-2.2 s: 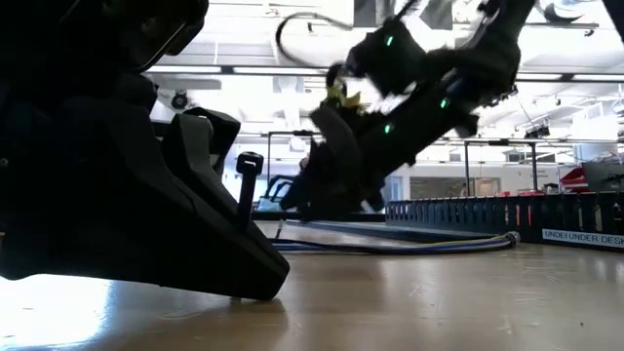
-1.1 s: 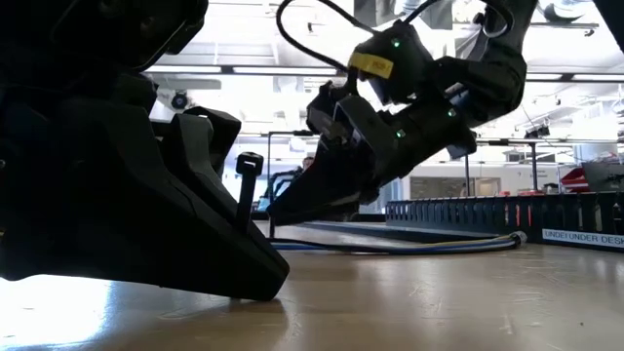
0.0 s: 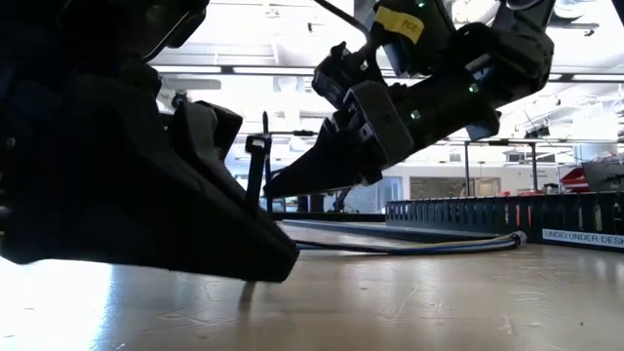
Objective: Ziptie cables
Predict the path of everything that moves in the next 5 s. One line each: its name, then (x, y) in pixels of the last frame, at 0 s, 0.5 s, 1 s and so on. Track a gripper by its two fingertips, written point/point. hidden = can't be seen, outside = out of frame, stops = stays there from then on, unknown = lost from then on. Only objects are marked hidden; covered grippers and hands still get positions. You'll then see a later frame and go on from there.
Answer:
black zip tie: (258, 216) (273, 186) (285, 169) (284, 164) (281, 158) (281, 157) (281, 158) (281, 158) (281, 158) (279, 155) (276, 153)
robot's left gripper: (297, 274)/(297, 274) (317, 217)/(317, 217) (297, 158)/(297, 158) (311, 139)/(311, 139) stops
robot's right gripper: (265, 194)/(265, 194) (283, 179)/(283, 179) (304, 163)/(304, 163) (294, 178)/(294, 178) (298, 160)/(298, 160) (298, 155)/(298, 155) (298, 154)/(298, 154) (296, 152)/(296, 152) (291, 150)/(291, 150) (288, 134)/(288, 134) (286, 137)/(286, 137)

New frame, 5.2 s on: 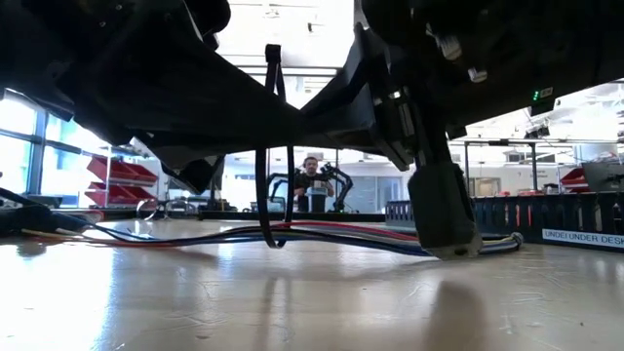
black zip tie: (275, 152) (281, 144) (280, 145) (273, 164) (271, 172) (273, 171) (283, 177) (306, 194) (305, 198) (298, 198) (292, 198)
bundle of multicolored wires: (293, 235) (294, 230) (294, 235) (294, 245) (294, 249) stops
robot's left gripper: (307, 134)/(307, 134) (319, 113)/(319, 113) (304, 147)/(304, 147) (309, 167)/(309, 167) (313, 172)/(313, 172) (304, 167)/(304, 167) (300, 173)/(300, 173) (363, 226)/(363, 226) (359, 224)/(359, 224) (358, 223)/(358, 223) (354, 220)/(354, 220)
robot's right gripper: (286, 137)/(286, 137) (292, 132)/(292, 132) (297, 124)/(297, 124) (281, 116)/(281, 116) (281, 110)/(281, 110) (287, 134)/(284, 96) (337, 79)/(342, 61) (416, 85)/(407, 115) (344, 137)/(358, 155) (301, 145)/(321, 151) (324, 163)/(324, 164)

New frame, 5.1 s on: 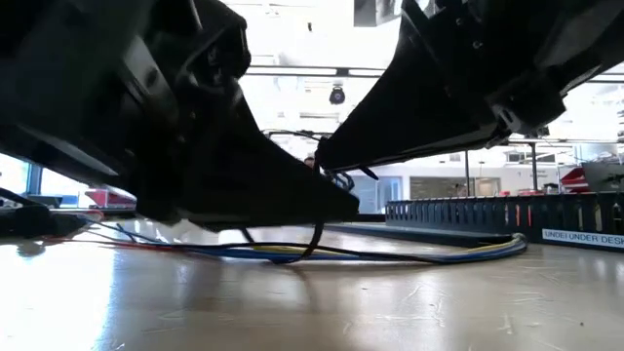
black zip tie: (291, 198) (279, 172) (282, 161) (273, 157) (291, 190) (301, 197) (307, 185) (310, 177) (294, 183) (302, 170) (302, 179)
bundle of multicolored wires: (297, 251) (289, 240) (293, 226) (293, 219) (294, 234) (294, 236) (296, 239) (296, 241) (287, 256) stops
robot's left gripper: (356, 214)/(357, 212) (316, 198)/(316, 190) (347, 202)/(354, 203) (327, 184)/(334, 186) (281, 176)/(284, 177) (345, 95)/(353, 91) (367, 123)/(376, 132) (392, 149)/(397, 158) (392, 162)/(392, 162) (400, 143)/(400, 143) (393, 154)/(393, 154)
robot's right gripper: (323, 163)/(323, 163) (322, 165)/(322, 165) (310, 125)/(310, 125) (316, 171)/(316, 171) (309, 182)/(310, 182) (350, 216)/(350, 216) (378, 172)/(378, 172) (369, 162)/(369, 162) (376, 166)/(376, 166) (454, 190)/(454, 190) (582, 204)/(581, 204)

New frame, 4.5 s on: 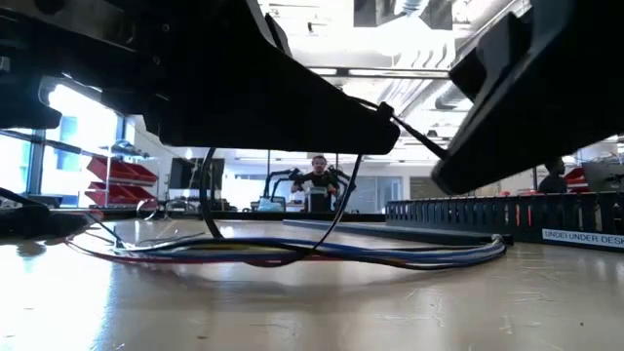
black zip tie: (302, 170) (302, 179) (300, 181) (302, 183) (320, 213) (342, 250) (344, 258) (340, 257) (323, 231) (307, 193) (308, 187)
robot's left gripper: (400, 143)/(400, 143) (393, 154)/(393, 154) (393, 155)/(393, 155) (392, 153)/(393, 153) (382, 171)/(395, 188) (374, 143)/(384, 162) (347, 168)/(349, 192) (328, 167)/(331, 191) (340, 157)/(345, 177) (366, 134)/(369, 152) (377, 138)/(380, 143)
robot's right gripper: (454, 190)/(454, 190) (582, 204)/(581, 204) (426, 190)/(413, 173) (405, 160)/(405, 159) (393, 209)/(393, 209) (419, 214)/(419, 214) (451, 244)/(449, 241) (416, 277)/(419, 271) (401, 214)/(401, 214) (372, 100)/(372, 100) (376, 101)/(376, 101)

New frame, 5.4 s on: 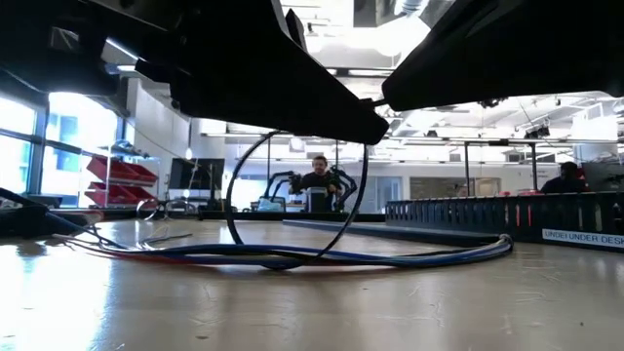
black zip tie: (308, 182) (306, 179) (305, 179) (295, 191) (291, 195) (291, 197) (284, 200) (292, 186) (299, 157) (308, 157) (311, 169)
bundle of multicolored wires: (289, 255) (289, 255) (289, 253) (282, 250) (280, 250) (280, 250) (279, 247) (282, 247) (284, 232) (288, 235) (291, 243)
robot's left gripper: (385, 129)/(387, 131) (386, 116)/(387, 116) (382, 121)/(382, 121) (357, 158)/(357, 158) (359, 158)/(359, 158) (359, 158)/(359, 158) (345, 184)/(345, 185) (362, 154)/(362, 154) (369, 95)/(369, 95) (354, 129)/(349, 132) (372, 114)/(369, 116)
robot's right gripper: (386, 99)/(386, 99) (389, 107)/(389, 107) (396, 114)/(396, 114) (604, 151)/(604, 151) (368, 152)/(364, 136) (366, 177)/(366, 175) (513, 193)/(513, 193) (414, 132)/(403, 120) (368, 142)/(367, 137) (369, 130)/(369, 130) (366, 137)/(366, 137)

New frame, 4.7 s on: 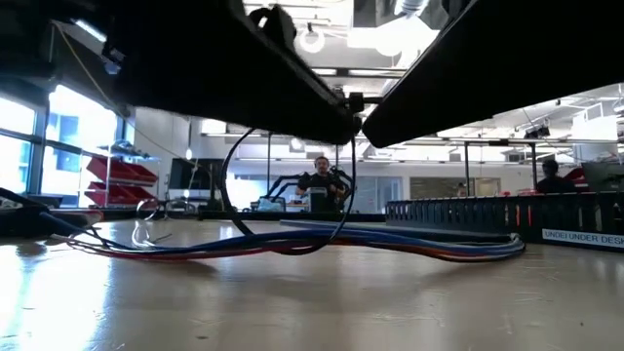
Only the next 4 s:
black zip tie: (312, 166) (310, 171) (311, 169) (311, 167) (312, 169) (310, 182) (330, 199) (341, 210) (363, 193)
bundle of multicolored wires: (291, 241) (291, 244) (290, 242) (290, 240) (289, 241) (289, 249) (279, 242) (279, 240) (283, 220)
robot's left gripper: (362, 132)/(356, 138) (372, 114)/(370, 115) (366, 122)/(366, 122) (356, 138)/(356, 138) (373, 104)/(373, 104) (373, 104)/(373, 104) (264, 135)/(251, 143) (189, 267)/(176, 282) (305, 127)/(308, 106)
robot's right gripper: (368, 135)/(368, 135) (364, 138)/(364, 138) (385, 157)/(385, 157) (474, 89)/(470, 90) (396, 117)/(381, 105) (396, 136)/(396, 136) (378, 186)/(378, 186) (414, 210)/(414, 210) (397, 173)/(397, 173)

